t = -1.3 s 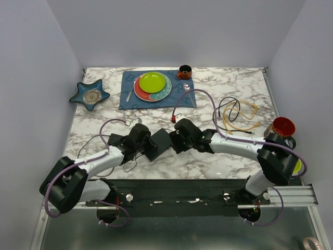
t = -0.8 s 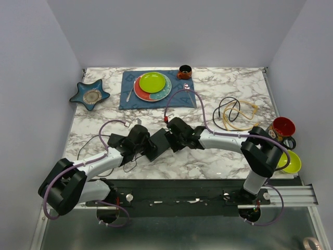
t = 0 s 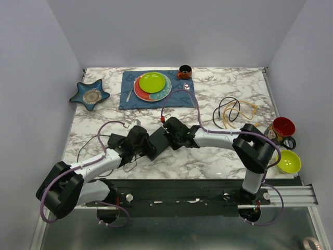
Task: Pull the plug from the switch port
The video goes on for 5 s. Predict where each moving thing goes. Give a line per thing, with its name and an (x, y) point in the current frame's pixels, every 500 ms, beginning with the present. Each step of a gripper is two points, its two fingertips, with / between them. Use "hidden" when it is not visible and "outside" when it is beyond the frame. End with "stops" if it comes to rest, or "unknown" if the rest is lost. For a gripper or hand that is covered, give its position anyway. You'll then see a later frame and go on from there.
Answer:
black network switch: (158, 143) (155, 141) (154, 141) (155, 141) (154, 140) (153, 139) stops
black plug on thin cord: hidden hidden hidden hidden hidden hidden hidden (169, 117) (148, 114) (154, 122) (159, 118)
robot's left gripper: (155, 147)/(155, 147) (155, 146)/(155, 146) (161, 152)/(161, 152) (165, 152)/(165, 152) (166, 151)/(166, 151) (156, 148)/(156, 148) (156, 140)/(157, 140) (143, 138)/(145, 137) (121, 143)/(123, 142) (118, 145)/(119, 144) (130, 144)/(132, 143)
robot's right gripper: (172, 145)/(172, 145) (167, 147)/(168, 147) (168, 149)/(168, 149) (169, 150)/(170, 150) (168, 152)/(169, 152) (172, 160)/(172, 160) (179, 144)/(180, 144) (169, 110)/(170, 110) (119, 117)/(120, 117) (119, 132)/(128, 128) (158, 132)/(164, 131)

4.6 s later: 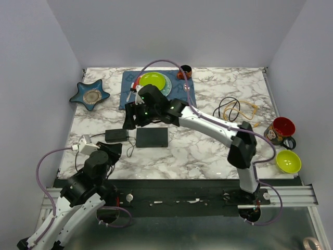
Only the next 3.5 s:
black network switch: (152, 137) (152, 137) (152, 137) (152, 137) (152, 137) (156, 137) (169, 140) (176, 144)
black plug on thin cord: (157, 121) (160, 117) stops
robot's left gripper: (118, 145)/(120, 144) (131, 144)/(132, 143) (130, 135)/(130, 135) (139, 129)/(139, 129) (134, 123)/(134, 123) (134, 132)/(134, 132) (154, 137)/(154, 137) (161, 141)/(161, 141)
robot's right gripper: (124, 127)/(134, 124) (170, 135)/(170, 135) (177, 135)/(177, 135) (179, 133)/(179, 133) (178, 135)/(178, 135) (178, 135)/(178, 135) (187, 139)/(187, 139) (195, 143)/(196, 143)

